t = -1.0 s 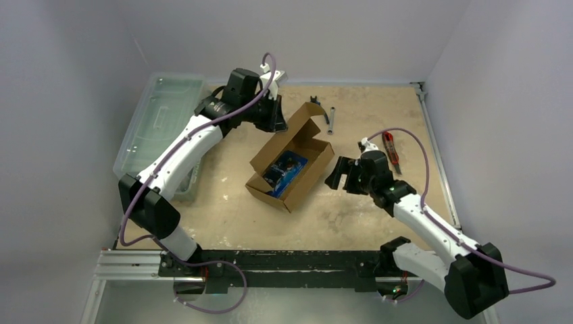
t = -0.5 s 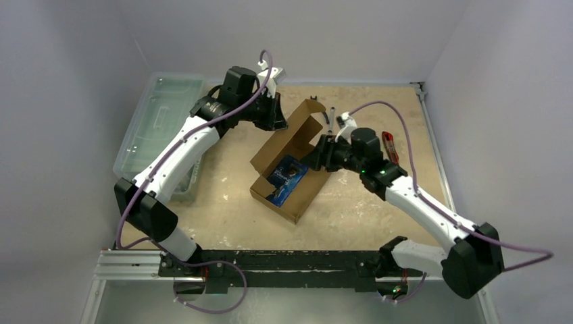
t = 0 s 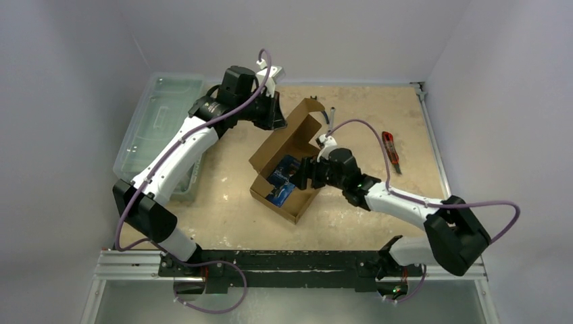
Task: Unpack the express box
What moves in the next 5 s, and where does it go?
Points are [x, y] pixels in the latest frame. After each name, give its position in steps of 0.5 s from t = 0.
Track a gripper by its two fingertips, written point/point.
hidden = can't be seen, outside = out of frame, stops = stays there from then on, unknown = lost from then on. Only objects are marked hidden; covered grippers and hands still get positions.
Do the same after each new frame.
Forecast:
brown cardboard box: [290, 165] [289, 164] [289, 164] [289, 164] [289, 164] [283, 161] [276, 159] [264, 156] [264, 157] stops
blue blister pack: [286, 180] [285, 182] [285, 183] [285, 183] [285, 183] [300, 174] [315, 164] [353, 173] [356, 177] stops
robot's left gripper: [287, 123]/[287, 123] [283, 121]/[283, 121] [283, 121]/[283, 121] [282, 121]/[282, 121] [282, 121]/[282, 121] [280, 119]/[280, 119] [261, 111]/[261, 111] [248, 110]/[248, 110] [254, 112]/[254, 112] [249, 109]/[261, 112] [180, 74]/[208, 82]
robot's right gripper: [290, 178]/[304, 174] [276, 180]/[287, 166] [269, 177]/[279, 164] [273, 182]/[282, 170] [273, 180]/[279, 172] [280, 168]/[285, 162] [320, 151]/[328, 149] [358, 163]/[366, 165] [356, 161]/[370, 166] [354, 137]/[380, 143] [403, 97]/[435, 104]

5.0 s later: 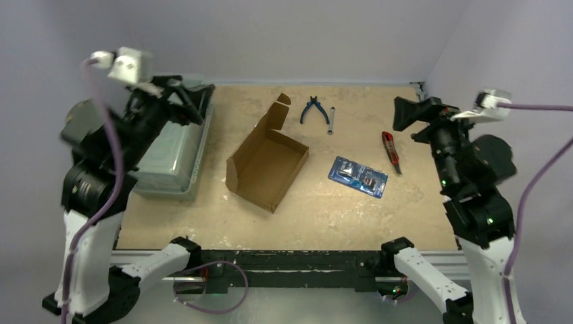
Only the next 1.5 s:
robot's left gripper: [186, 74]/[213, 82] [103, 85]/[138, 91] [84, 90]/[120, 94] unknown
robot's right gripper: [400, 97]/[431, 104] [482, 122]/[515, 130] [485, 122]/[519, 130] unknown

